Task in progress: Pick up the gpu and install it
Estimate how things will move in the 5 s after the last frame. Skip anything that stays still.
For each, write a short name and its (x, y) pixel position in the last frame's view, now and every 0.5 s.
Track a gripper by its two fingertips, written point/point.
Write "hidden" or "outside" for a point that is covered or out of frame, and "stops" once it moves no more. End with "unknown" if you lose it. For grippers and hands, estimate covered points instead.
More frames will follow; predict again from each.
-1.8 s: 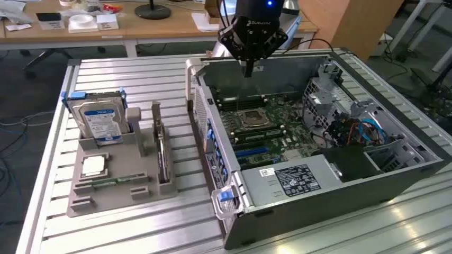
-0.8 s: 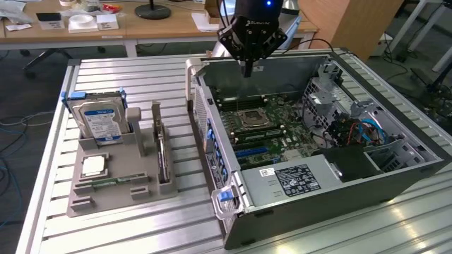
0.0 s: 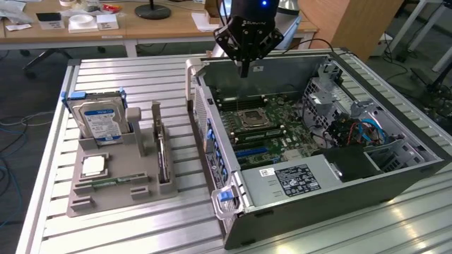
black two-finger robot gripper: (242, 77)/(245, 77) (239, 77)/(242, 77) (236, 77)/(240, 77) (234, 78)/(237, 78) (231, 78)/(234, 78) (228, 78)/(232, 78) (226, 78)/(229, 78) (222, 78)/(226, 78) (219, 79)/(223, 79) (216, 79)/(220, 79) (213, 79)/(217, 79)

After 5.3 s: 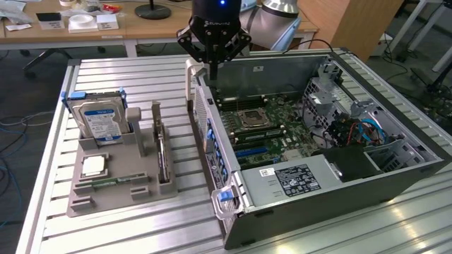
black two-finger robot gripper: (211, 79)/(215, 79) (209, 80)/(212, 80) (205, 80)/(209, 80) (203, 80)/(206, 80) (200, 80)/(204, 80) (197, 81)/(202, 81) (195, 81)/(199, 81) (192, 81)/(196, 81) (189, 81)/(192, 81) (184, 81)/(189, 81) (181, 82)/(185, 82)

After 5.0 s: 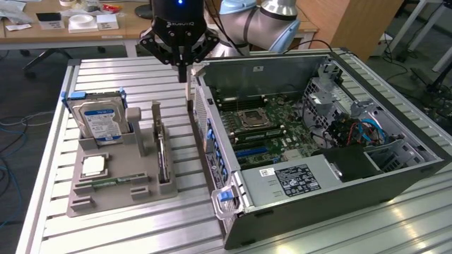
black two-finger robot gripper: (181, 82)/(185, 82) (176, 82)/(181, 82) (172, 83)/(177, 83) (169, 83)/(173, 83) (165, 83)/(169, 83) (161, 83)/(165, 83) (158, 84)/(162, 84) (155, 84)/(159, 84) (153, 86)/(157, 86) (153, 89)/(157, 89) (152, 92)/(157, 92)

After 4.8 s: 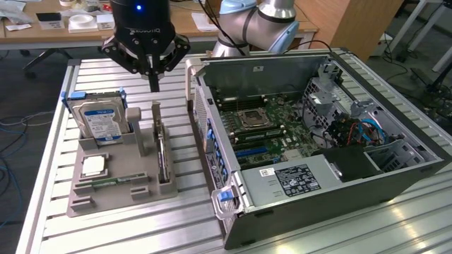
black two-finger robot gripper: (153, 91)/(157, 91) (152, 94)/(157, 94) (152, 95)/(157, 95) (152, 96)/(156, 95) (151, 96)/(155, 96) (149, 97)/(154, 97) (148, 98)/(153, 98) (147, 101)/(152, 100) (145, 105)/(150, 104) (145, 108)/(150, 108) (145, 109)/(150, 108)

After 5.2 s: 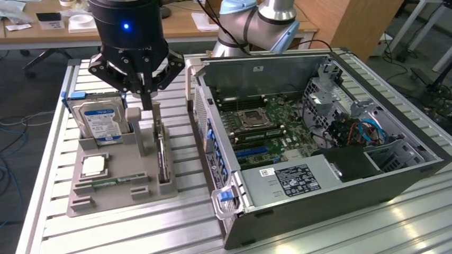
black two-finger robot gripper: (145, 109)/(150, 109) (145, 109)/(150, 109) (145, 109)/(150, 109) (145, 109)/(151, 109) (144, 109)/(151, 109) (138, 110)/(157, 108) (136, 110)/(160, 108) (135, 111)/(161, 108) stops

